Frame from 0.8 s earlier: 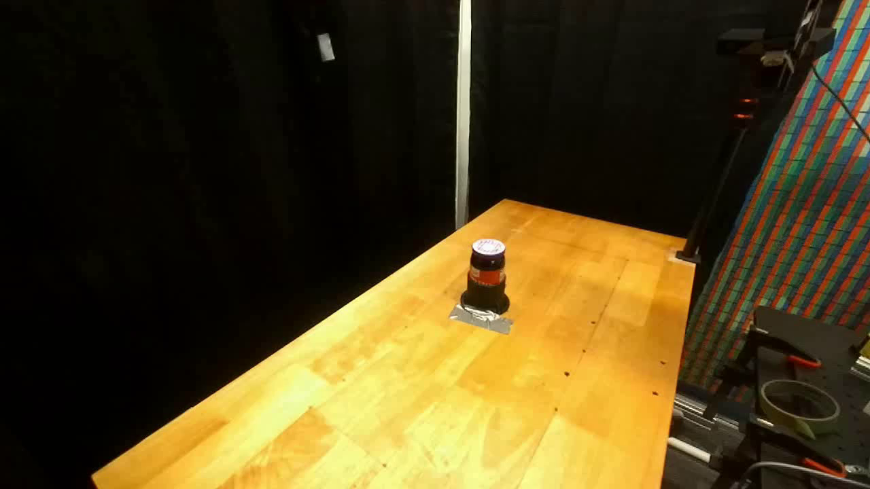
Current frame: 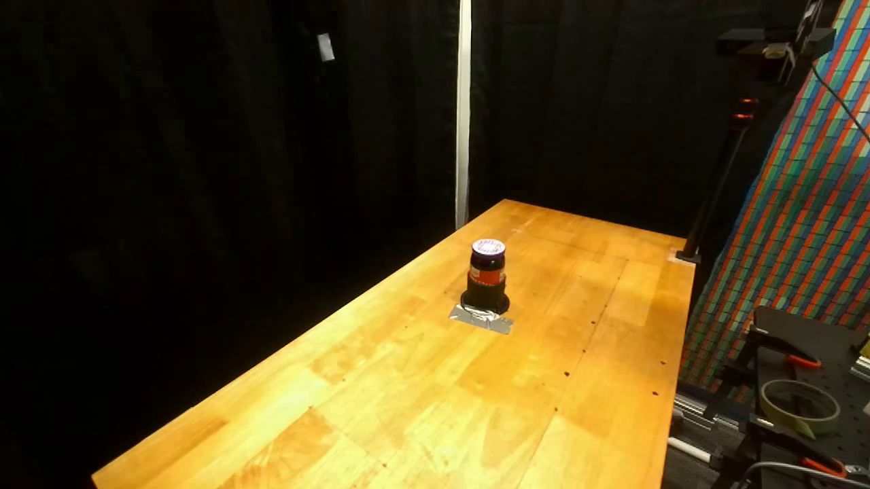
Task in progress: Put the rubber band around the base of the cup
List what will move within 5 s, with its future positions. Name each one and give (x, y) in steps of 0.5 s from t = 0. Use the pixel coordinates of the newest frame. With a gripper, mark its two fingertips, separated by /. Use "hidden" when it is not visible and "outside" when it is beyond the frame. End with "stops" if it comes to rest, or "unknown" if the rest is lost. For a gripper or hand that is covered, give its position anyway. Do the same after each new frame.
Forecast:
rubber band: hidden hidden hidden (571, 175) (531, 198) (491, 221) (482, 231) (480, 240) (482, 247) (490, 252) (500, 260)
gripper: (772, 85)/(763, 82) (757, 94)/(746, 96) (667, 141)/(643, 157) (570, 186)/(542, 201) (529, 217)/(501, 233) (503, 222)/(476, 237) (494, 228)/(467, 243) (494, 241)/(467, 257) (494, 248)/(467, 263) (508, 255)/(479, 271) (517, 259)/(489, 275)

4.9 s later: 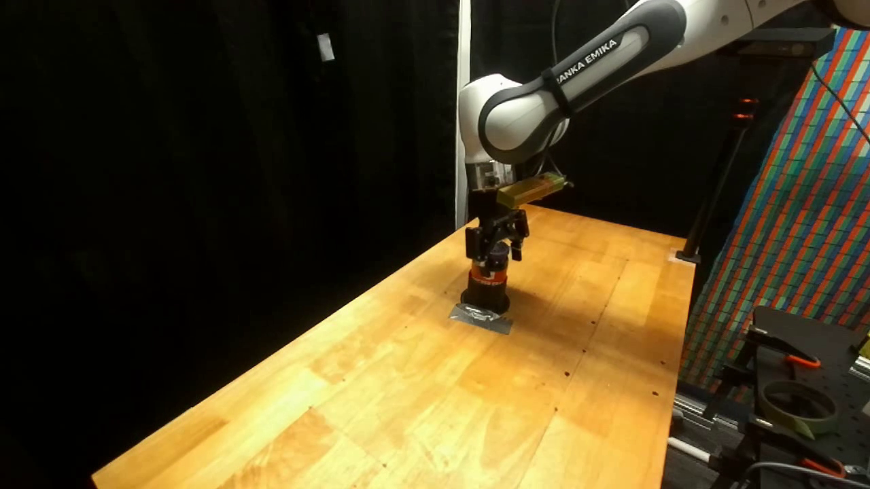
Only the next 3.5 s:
rubber band: (500, 261) (499, 256) (511, 257) (523, 260) (523, 264) (524, 253) (524, 243) (525, 234)
gripper: (517, 260)/(489, 275) (516, 254)/(487, 269) (527, 250)/(497, 264) (541, 260)/(512, 275) (538, 262)/(510, 280) (531, 267)/(517, 274) (517, 264)/(517, 264) (516, 242)/(515, 242)

